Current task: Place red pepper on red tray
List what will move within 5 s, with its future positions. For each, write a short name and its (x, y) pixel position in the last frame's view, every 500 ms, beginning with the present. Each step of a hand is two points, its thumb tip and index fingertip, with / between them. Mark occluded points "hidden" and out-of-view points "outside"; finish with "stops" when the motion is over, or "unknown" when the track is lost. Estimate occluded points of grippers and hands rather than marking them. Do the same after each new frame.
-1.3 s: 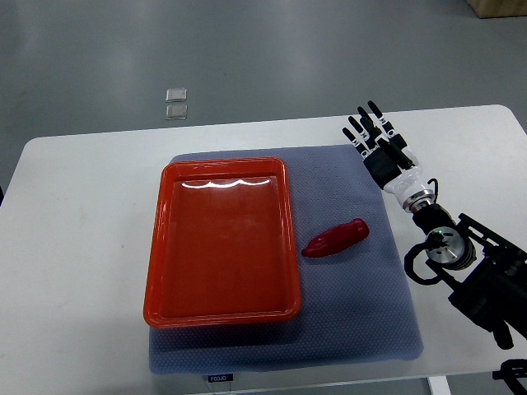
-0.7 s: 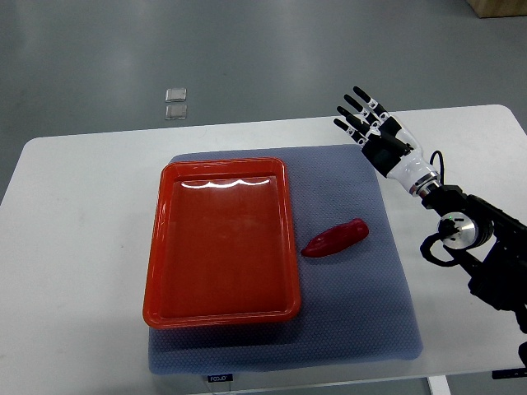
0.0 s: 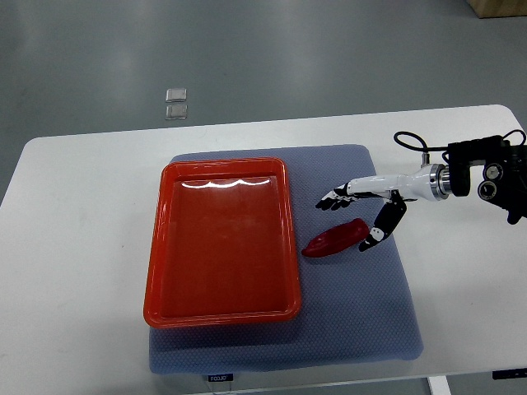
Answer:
red pepper: (336, 238) (336, 238) (336, 238) (338, 233) (344, 222) (336, 195) (299, 192) (256, 209) (223, 237) (231, 239) (238, 232)
white and black robot hand: (361, 249)/(318, 207) (354, 252)/(311, 210) (350, 256)/(312, 220) (348, 252)/(317, 224) (348, 237)/(326, 217) (338, 208)/(319, 191) (301, 205)/(281, 188) (258, 221)/(238, 205) (227, 247)/(206, 233) (235, 250)/(213, 236) (243, 245)/(214, 225)

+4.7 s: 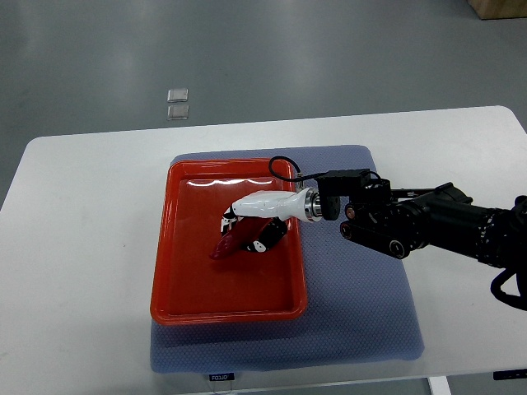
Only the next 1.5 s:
white and black robot hand: (244, 247)/(222, 234) (242, 244)/(208, 219) (206, 189)/(176, 127) (322, 139)/(312, 95)

